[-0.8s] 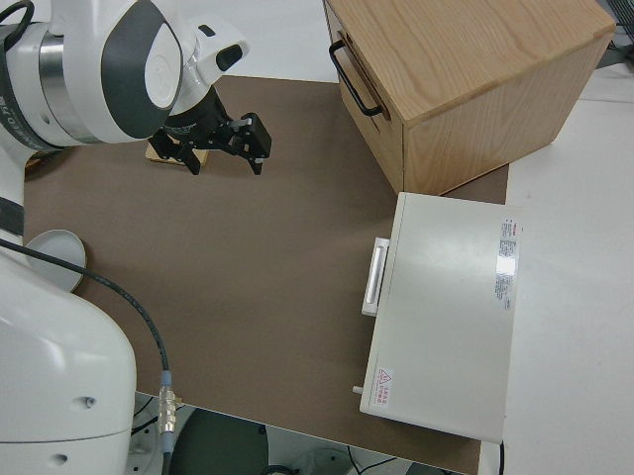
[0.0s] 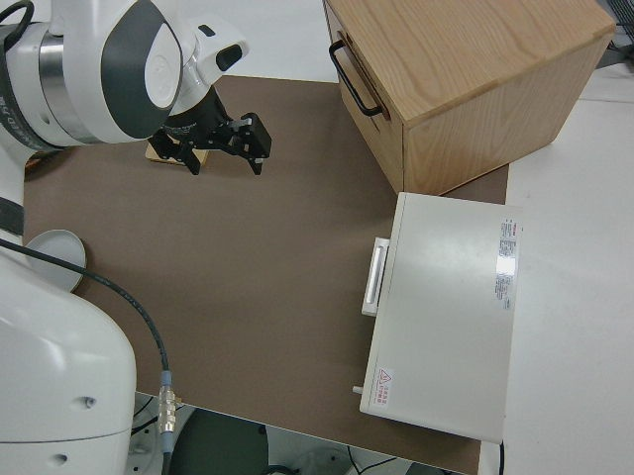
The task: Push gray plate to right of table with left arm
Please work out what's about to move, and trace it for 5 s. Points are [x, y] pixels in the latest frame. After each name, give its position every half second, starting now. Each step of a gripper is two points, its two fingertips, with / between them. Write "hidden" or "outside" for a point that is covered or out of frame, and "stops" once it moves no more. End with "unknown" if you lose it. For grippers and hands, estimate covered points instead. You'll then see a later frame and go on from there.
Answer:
gray plate: [52, 264] [52, 264] [52, 264] [52, 264] [52, 264] [52, 264] [53, 262] [54, 260] [58, 259] [83, 261] [109, 264]
left gripper: outside outside outside outside outside [25, 243]/[18, 265] [26, 248]/[20, 264] [27, 252]/[23, 262] [31, 257]/[28, 262] [57, 259]/[53, 265] [82, 262]/[79, 267]

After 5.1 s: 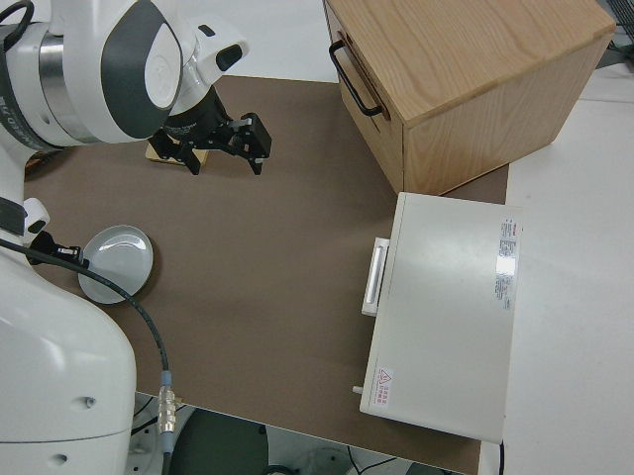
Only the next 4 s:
gray plate: [116, 264] [161, 270] [207, 275] [250, 280] stops
left gripper: [89, 262]/[85, 268] [133, 271]/[129, 273] [176, 279]/[173, 277] [217, 287]/[214, 281] [223, 283]/[210, 287] [172, 256]/[152, 262] [113, 225]/[85, 232] [57, 197]/[22, 204] outside

